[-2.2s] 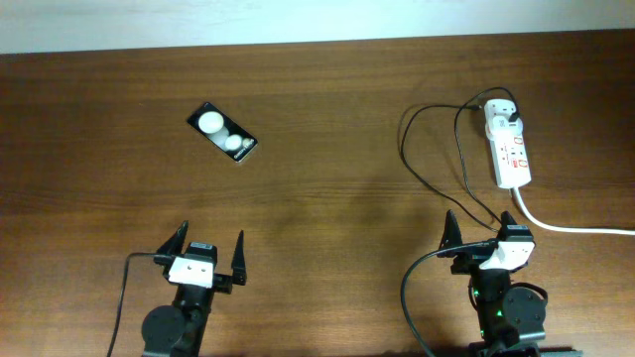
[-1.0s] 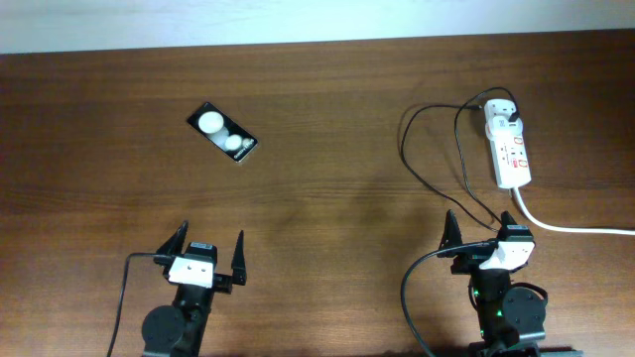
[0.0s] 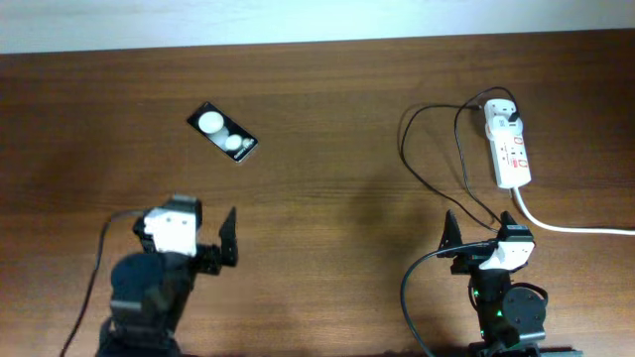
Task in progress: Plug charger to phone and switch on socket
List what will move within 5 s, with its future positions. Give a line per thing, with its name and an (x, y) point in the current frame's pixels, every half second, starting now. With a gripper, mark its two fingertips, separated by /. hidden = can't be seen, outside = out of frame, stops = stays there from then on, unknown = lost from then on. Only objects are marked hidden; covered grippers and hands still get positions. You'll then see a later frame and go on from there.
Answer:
black Galaxy phone: (222, 132) (222, 132) (222, 132) (222, 132) (222, 132) (222, 136) (222, 146) (226, 144) (234, 139) (234, 139) (232, 147)
robot's left gripper: (175, 203)/(232, 210) (209, 212)/(257, 210) (190, 135)/(235, 112) (210, 147)/(242, 118) (207, 146)/(237, 118) (209, 148)/(236, 127) (205, 158)/(245, 147) (215, 157)/(245, 142) (221, 152)/(254, 142) (218, 144)/(257, 132) (220, 148)/(250, 141)

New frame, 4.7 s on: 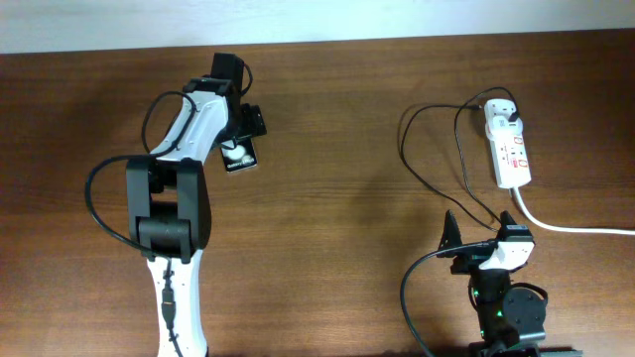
black Galaxy phone: (234, 139) (231, 152) (219, 117) (213, 170) (248, 209) (268, 203) (269, 203) (268, 201) (268, 190) (277, 188) (286, 185)
robot's left gripper: (218, 145)/(255, 134) (219, 154)/(249, 148) (205, 121)/(238, 114) (183, 129)/(225, 117) (236, 214)/(263, 191) (257, 215)/(277, 185) (257, 215)/(278, 186) (258, 215)/(278, 185) (258, 201)/(272, 168) (283, 197)/(292, 166) (283, 194)/(292, 164)

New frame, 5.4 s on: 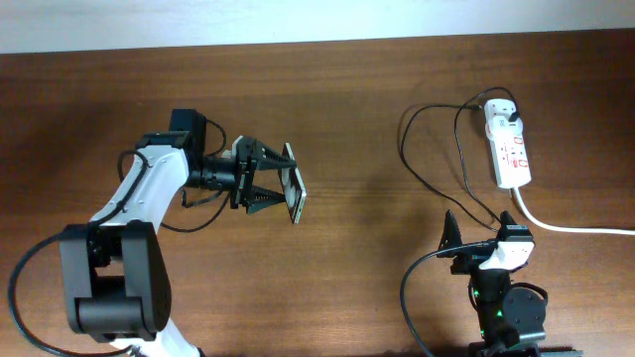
black Galaxy phone: (293, 183) (293, 183) (293, 183) (293, 183) (293, 183) (293, 183) (303, 177) (317, 175) (303, 188) (277, 202) (262, 202)
robot's left gripper: (288, 195)/(295, 165) (288, 195)/(295, 165) (288, 195)/(295, 165) (288, 196)/(295, 165) (288, 195)/(295, 165) (288, 195)/(295, 165) (271, 184)/(276, 144) (221, 218)/(244, 194) (263, 228)/(258, 187) (267, 211)/(260, 178) (266, 201)/(263, 187)
robot's right gripper: (451, 212)/(502, 213) (417, 226)/(426, 230) (397, 228)/(420, 235) (310, 217)/(359, 204) (278, 193)/(301, 189) (288, 192)/(298, 190) (310, 194)/(311, 194) (327, 179)/(327, 180) (313, 184)/(313, 184) (284, 205)/(284, 206) (265, 205)/(265, 206)

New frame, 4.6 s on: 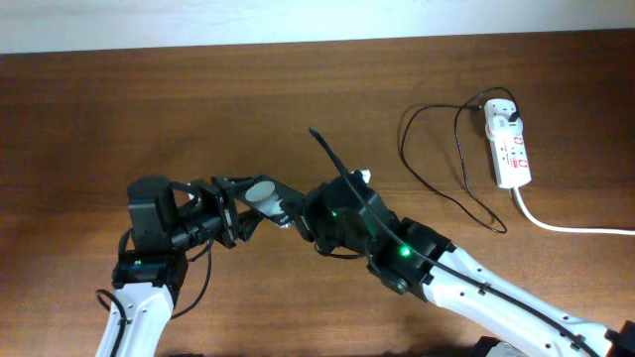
black Galaxy phone: (276, 202) (258, 202) (256, 202) (261, 183) (271, 172) (296, 197) (302, 203) stops
black charger cable: (452, 158) (452, 158) (452, 158) (452, 158) (452, 158) (452, 158) (452, 158) (452, 158) (452, 158) (445, 176) (441, 180)
robot's left gripper: (266, 208)/(259, 179) (265, 197)/(263, 189) (262, 194)/(262, 194) (274, 159)/(274, 158) (276, 168)/(276, 168) (311, 196)/(311, 196) (323, 203)/(323, 202) stops
robot's right gripper: (283, 205)/(284, 206) (265, 205)/(265, 206) (265, 201)/(275, 221) (318, 209)/(358, 230) (332, 230)/(374, 252) (362, 250)/(407, 271) (379, 249)/(426, 268) (398, 104)/(445, 123) (403, 120)/(416, 126) (370, 199)/(372, 199) (380, 150)/(410, 162)

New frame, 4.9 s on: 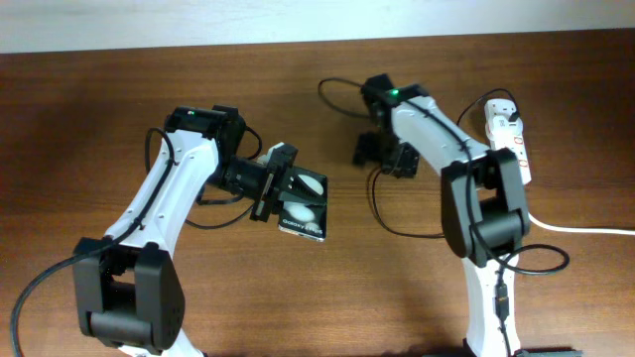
black Galaxy phone: (304, 204) (304, 204) (311, 169) (318, 130) (323, 117) (325, 117) (323, 117) (323, 116) (321, 117) (319, 119) (316, 123)
black charger cable: (440, 179) (444, 180) (456, 199) (427, 203) (412, 202) (410, 201) (410, 201) (410, 201) (409, 199) (407, 196) (406, 193)
robot's left gripper: (323, 202)/(323, 202) (323, 202)/(323, 202) (327, 176)/(327, 176) (336, 111)/(336, 111) (342, 113)/(342, 112) (342, 114)/(342, 114) (341, 115)/(341, 115) (341, 115)/(341, 114) (340, 114)/(341, 113) (336, 115)/(336, 115) (336, 122)/(336, 122)
robot's right gripper: (365, 164)/(400, 173) (405, 157)/(405, 157) (420, 168)/(421, 169) (342, 222)/(342, 222) (323, 208)/(324, 208) (325, 206)/(325, 206) (325, 205)/(325, 205) (326, 205)/(326, 205) (323, 202)/(323, 202) (319, 199)/(319, 199) (326, 194)/(326, 194)

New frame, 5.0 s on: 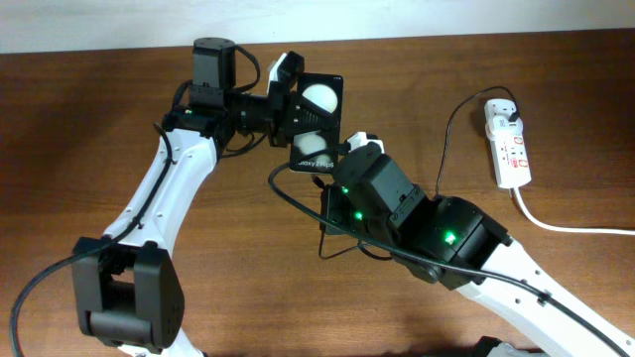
black Galaxy phone: (316, 123) (298, 109) (292, 103) (295, 104) (296, 104) (295, 108) (293, 111) stops
black charger cable: (406, 193) (404, 191) (401, 188) (399, 186) (397, 185) (396, 184) (397, 185) (398, 188) stops
robot's left gripper: (336, 122)/(336, 122) (295, 97)/(295, 96) (310, 99)/(310, 99) (312, 100)/(312, 99) (313, 101)/(313, 101) (307, 101)/(307, 101) stops
robot's right gripper: (326, 194)/(326, 194) (333, 192)/(333, 192) (312, 182)/(312, 182) (311, 181)/(311, 181) (307, 181)/(308, 181) (296, 180)/(296, 180) (303, 188)/(304, 188) stops

